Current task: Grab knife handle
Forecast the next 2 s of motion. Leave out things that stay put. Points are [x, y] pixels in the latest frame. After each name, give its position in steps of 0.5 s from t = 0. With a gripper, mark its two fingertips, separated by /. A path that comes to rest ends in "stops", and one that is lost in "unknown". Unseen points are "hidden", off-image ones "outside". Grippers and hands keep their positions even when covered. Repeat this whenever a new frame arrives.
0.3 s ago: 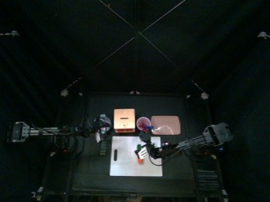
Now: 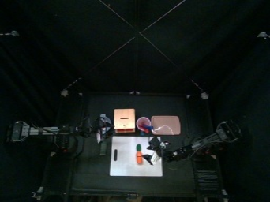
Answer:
right gripper: [142, 156]/[146, 148] [148, 149]/[152, 141] [150, 144]/[153, 135] [147, 140]/[151, 131] [148, 139]/[150, 130]

